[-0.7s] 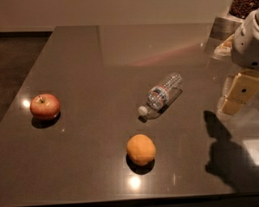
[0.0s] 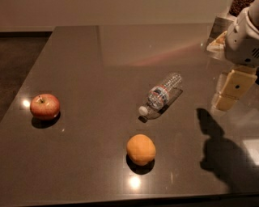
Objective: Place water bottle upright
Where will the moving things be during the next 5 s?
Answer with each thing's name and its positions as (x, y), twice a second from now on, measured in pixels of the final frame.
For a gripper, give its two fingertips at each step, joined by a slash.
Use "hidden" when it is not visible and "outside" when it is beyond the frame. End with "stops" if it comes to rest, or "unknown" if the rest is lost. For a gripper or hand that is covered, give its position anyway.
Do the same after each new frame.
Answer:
clear plastic water bottle: (161, 93) (161, 93) (161, 93) (161, 93) (161, 93) (161, 93) (163, 92) (168, 87) (168, 77) (161, 67) (155, 64)
robot gripper: (208, 49)/(216, 113) (182, 51)/(201, 113) (156, 54)/(185, 114) (140, 70)/(179, 119) (133, 79)/(176, 121) (133, 87)/(173, 119) (142, 91)/(167, 113) (151, 87)/(166, 104) (152, 73)/(163, 91) (145, 61)/(155, 78) (139, 56)/(147, 72)

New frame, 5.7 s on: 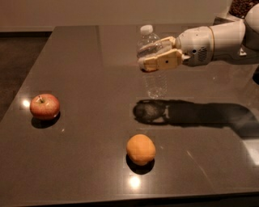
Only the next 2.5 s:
clear plastic water bottle: (152, 62) (149, 64) (146, 68) (145, 72) (142, 71) (137, 68)
robot gripper: (138, 53)/(140, 65) (137, 53)/(139, 65) (136, 56)/(137, 67) (135, 60)/(136, 70) (138, 57)/(136, 77) (143, 51)/(138, 86)

